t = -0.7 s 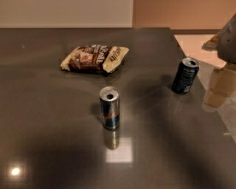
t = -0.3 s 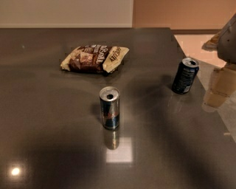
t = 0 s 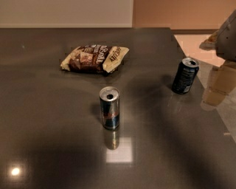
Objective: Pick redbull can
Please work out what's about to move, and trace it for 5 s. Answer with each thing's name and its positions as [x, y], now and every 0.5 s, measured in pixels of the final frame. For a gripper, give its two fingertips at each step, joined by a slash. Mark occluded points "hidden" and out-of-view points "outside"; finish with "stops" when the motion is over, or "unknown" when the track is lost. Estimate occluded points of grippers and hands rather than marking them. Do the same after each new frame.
Red Bull can: [110, 108] [110, 108] [110, 108] [110, 108] [110, 108] [110, 108] [110, 108] [110, 107] [111, 106] [114, 94] [118, 79]
robot gripper: [200, 47]/[206, 108] [189, 50]/[195, 108] [172, 55]/[180, 111] [153, 61]/[163, 117] [134, 67]/[146, 123] [120, 73]/[134, 128] [106, 79]/[122, 134] [102, 86]/[112, 126] [102, 91]/[105, 110] [105, 78]/[108, 97] [107, 65]/[111, 81]

